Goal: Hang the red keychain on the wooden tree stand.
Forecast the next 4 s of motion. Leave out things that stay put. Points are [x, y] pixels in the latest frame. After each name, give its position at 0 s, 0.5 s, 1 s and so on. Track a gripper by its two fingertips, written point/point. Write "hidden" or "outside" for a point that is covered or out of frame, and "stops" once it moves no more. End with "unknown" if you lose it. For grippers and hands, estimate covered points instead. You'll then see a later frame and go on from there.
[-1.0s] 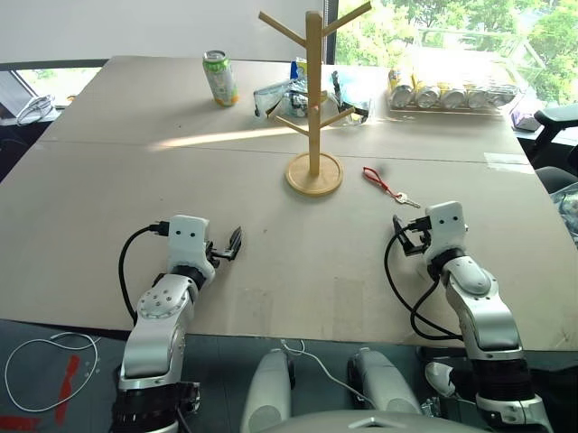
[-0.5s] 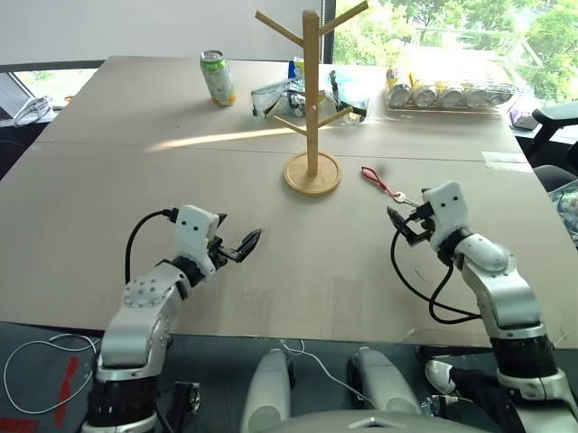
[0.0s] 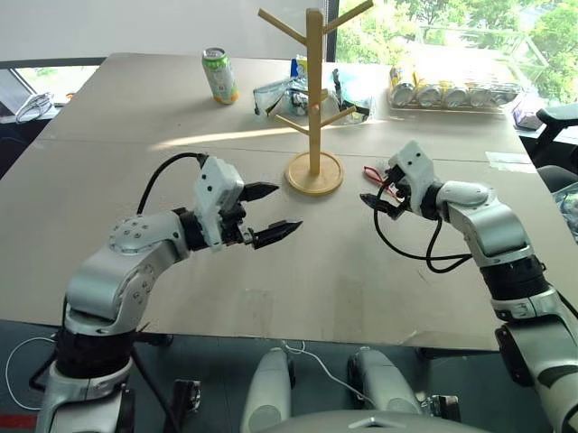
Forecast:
red keychain with key: [389, 188] [389, 188] [389, 188] [387, 187] [364, 165] [331, 134] [325, 123] [326, 128] [324, 133]
left gripper: [303, 221]/[279, 187] [316, 219]/[293, 182] [318, 218]/[295, 181] [318, 218]/[295, 181] [317, 211]/[293, 174] [298, 182]/[266, 143] [284, 159]/[246, 124] [284, 156]/[245, 120] [284, 154]/[247, 118]
right gripper: [359, 195]/[385, 171] [360, 198]/[381, 178] [367, 191]/[388, 171] [377, 186]/[380, 183] [367, 168]/[368, 164] [338, 142]/[340, 137] [328, 125]/[331, 120] [330, 128]/[333, 123] [326, 135]/[330, 130]

